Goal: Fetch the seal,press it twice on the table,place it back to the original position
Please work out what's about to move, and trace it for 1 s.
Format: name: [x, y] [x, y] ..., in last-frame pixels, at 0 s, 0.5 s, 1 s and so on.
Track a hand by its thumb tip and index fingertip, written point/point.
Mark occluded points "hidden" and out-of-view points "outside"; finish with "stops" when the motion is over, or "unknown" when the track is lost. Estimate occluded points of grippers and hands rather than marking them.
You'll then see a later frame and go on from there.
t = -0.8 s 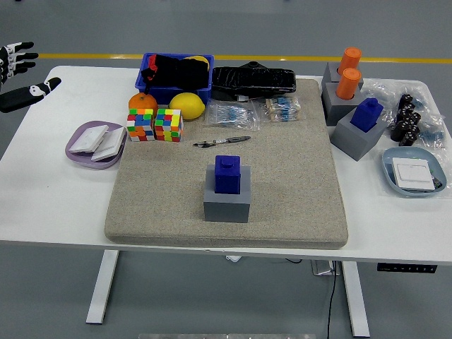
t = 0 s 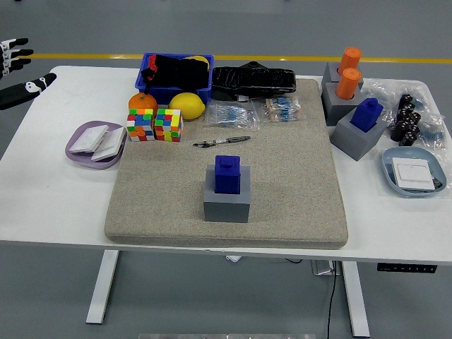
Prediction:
black and white five-fingered robot hand: [55, 76]/[28, 41] [47, 71]/[18, 36] [45, 72]/[16, 37]

